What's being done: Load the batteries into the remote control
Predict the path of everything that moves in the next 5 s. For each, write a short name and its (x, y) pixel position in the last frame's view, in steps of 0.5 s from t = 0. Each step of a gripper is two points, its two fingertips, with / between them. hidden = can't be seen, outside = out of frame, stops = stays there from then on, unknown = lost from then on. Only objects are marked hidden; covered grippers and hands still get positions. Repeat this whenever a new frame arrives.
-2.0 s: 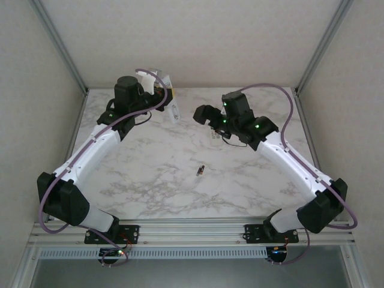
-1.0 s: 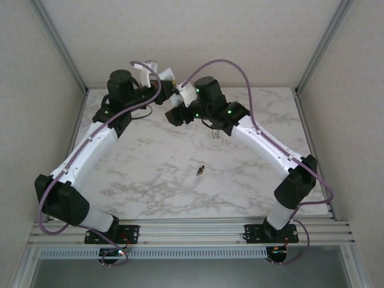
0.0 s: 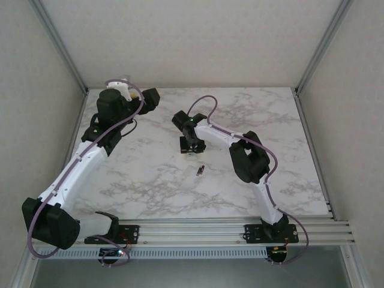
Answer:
black and copper battery: (202, 170) (202, 170) (202, 170) (202, 170) (202, 170) (202, 170) (202, 170) (203, 170) (202, 168) (199, 163) (196, 157)
robot's left gripper: (135, 95)/(154, 90) (137, 96)/(156, 91) (138, 100)/(157, 96) (141, 107)/(160, 105) (146, 112)/(164, 111) stops
robot's right gripper: (187, 151)/(196, 151) (186, 152)/(197, 152) (193, 148)/(206, 150) (201, 163)/(208, 165) (201, 165)/(204, 166) (198, 166)/(201, 167) (200, 167)/(203, 168) (201, 170)/(204, 171) (204, 171)/(205, 171) (189, 146)/(190, 146) (192, 155)/(194, 155)

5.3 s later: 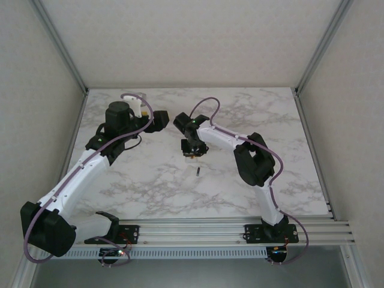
robot's right gripper: (191, 155)/(194, 155) (190, 156)/(195, 156) (191, 154)/(195, 154) (192, 153)/(194, 153) (193, 152)/(194, 153) (193, 152)/(194, 152) (191, 149)/(195, 149) (202, 162)/(209, 162) (205, 167)/(206, 157) (202, 174)/(199, 166) (200, 176)/(197, 170)

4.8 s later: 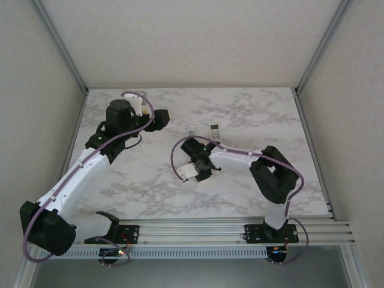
robot's left gripper: (147, 112)/(166, 112) (147, 112)/(166, 112) (147, 112)/(166, 112) (145, 106)/(165, 106) (145, 106)/(165, 107) (143, 105)/(164, 107) (143, 108)/(164, 110) stops
robot's right gripper: (200, 176)/(196, 169) (199, 176)/(197, 171) (196, 174)/(196, 174) (190, 154)/(190, 154) (187, 138)/(187, 138) (190, 143)/(190, 143) (189, 148)/(192, 148) (192, 145)/(195, 146) (190, 139)/(192, 139) (192, 142)/(195, 143) (192, 144)/(193, 144)

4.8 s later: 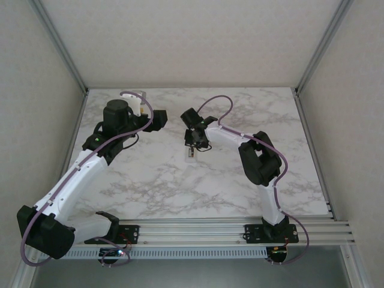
black and copper battery: (191, 150) (186, 151) (169, 157) (154, 162) (144, 166) (146, 167) (146, 167) (146, 167) (146, 167) hidden hidden
robot's left gripper: (143, 109)/(164, 111) (143, 109)/(164, 111) (141, 110)/(161, 110) (109, 105)/(130, 96) (112, 109)/(132, 101) (110, 112)/(131, 104) (131, 152)/(145, 151) (141, 165)/(150, 166) (147, 168)/(148, 168) (194, 162)/(194, 162) (211, 173)/(211, 174)
robot's right gripper: (192, 143)/(194, 144) (191, 145)/(193, 146) (183, 144)/(187, 144) (142, 159)/(157, 156) (154, 165)/(158, 163) (158, 164)/(165, 162) (199, 129)/(217, 132) (207, 131)/(226, 136) (213, 126)/(233, 131) (240, 123)/(265, 127) (253, 126)/(280, 129)

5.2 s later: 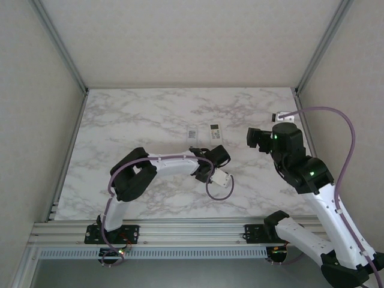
black and copper battery: hidden (212, 176) (212, 176) (212, 176) (212, 176) (205, 168) (192, 151) stops
robot's left gripper: (212, 172)/(210, 175) (217, 160)/(214, 172) (139, 115)/(161, 126) (122, 125)/(139, 118) (126, 131)/(144, 124) (124, 130)/(144, 125) (125, 128)/(145, 123) stops
robot's right gripper: (255, 129)/(281, 132) (240, 141)/(264, 140) (222, 155)/(239, 152) (206, 170)/(215, 165) (208, 176)/(214, 172) (210, 176)/(211, 175) (192, 143)/(192, 143) (190, 146)/(191, 146) (188, 149)/(191, 149) (189, 146)/(193, 147) (191, 142)/(193, 142)

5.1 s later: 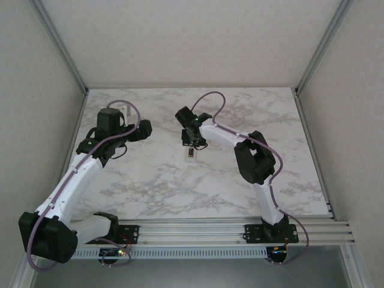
robot's left gripper: (126, 128)/(147, 124) (126, 128)/(147, 124) (126, 128)/(147, 124) (126, 129)/(147, 126) (127, 130)/(147, 127) (128, 131)/(149, 128) (133, 133)/(153, 130) (135, 133)/(155, 132) stops
robot's right gripper: (191, 143)/(193, 143) (192, 145)/(193, 145) (192, 146)/(192, 146) (191, 148)/(192, 148) (190, 151)/(192, 151) (187, 154)/(197, 155) (179, 169)/(198, 170) (184, 171)/(195, 171) (190, 172)/(196, 173) (208, 178)/(212, 173) (218, 186)/(216, 176)

